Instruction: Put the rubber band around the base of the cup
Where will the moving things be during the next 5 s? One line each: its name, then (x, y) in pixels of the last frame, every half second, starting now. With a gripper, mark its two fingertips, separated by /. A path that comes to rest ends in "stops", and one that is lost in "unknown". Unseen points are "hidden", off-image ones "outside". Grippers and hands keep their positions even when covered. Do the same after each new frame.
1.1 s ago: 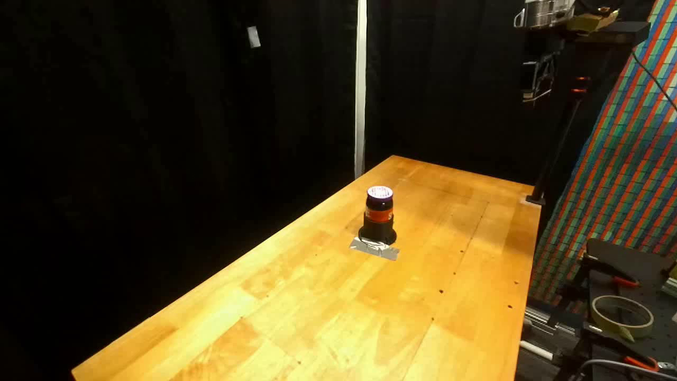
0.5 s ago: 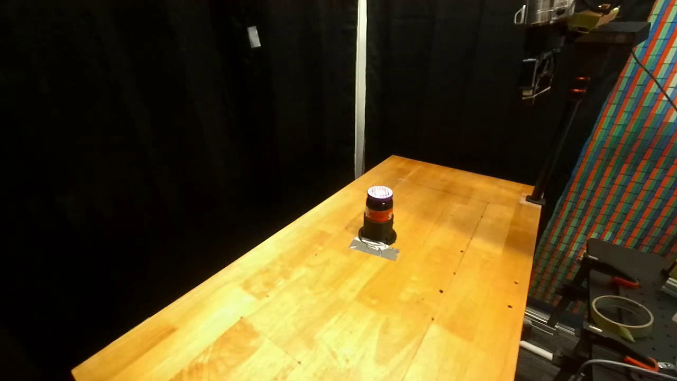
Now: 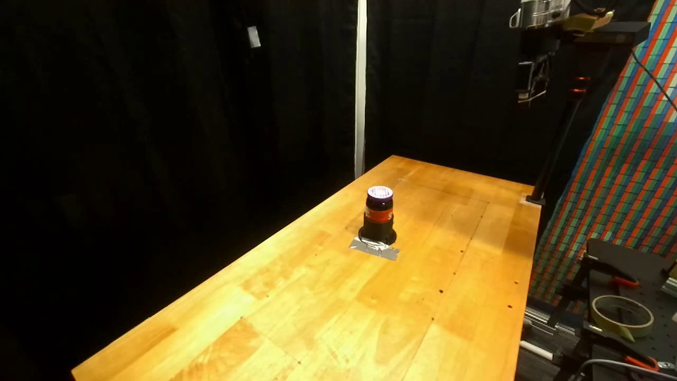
thin rubber band: (532, 96) (483, 132) (434, 169) (397, 191) (382, 185) (379, 186) (378, 190) (379, 192) (380, 195) (384, 198) (388, 200)
gripper: (539, 98)/(525, 108) (484, 135)/(471, 146) (426, 172)/(409, 185) (406, 191)/(388, 205) (390, 181)/(372, 194) (386, 181)/(367, 194) (382, 185)/(363, 198) (383, 190)/(364, 204) (387, 192)/(369, 207) (397, 194)/(381, 210) (408, 194)/(394, 210)

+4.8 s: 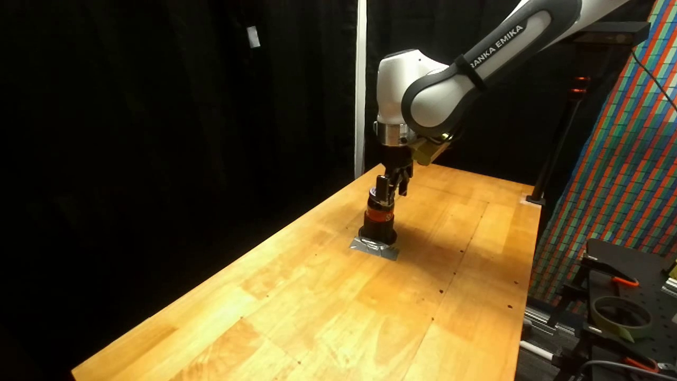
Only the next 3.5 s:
gripper: (402, 195)/(387, 210) (413, 196)/(403, 208) (414, 198)/(411, 200) (411, 203)/(409, 204) (411, 202)/(410, 202) (418, 198)/(416, 199) (414, 199)/(412, 200) (404, 189)/(402, 189)

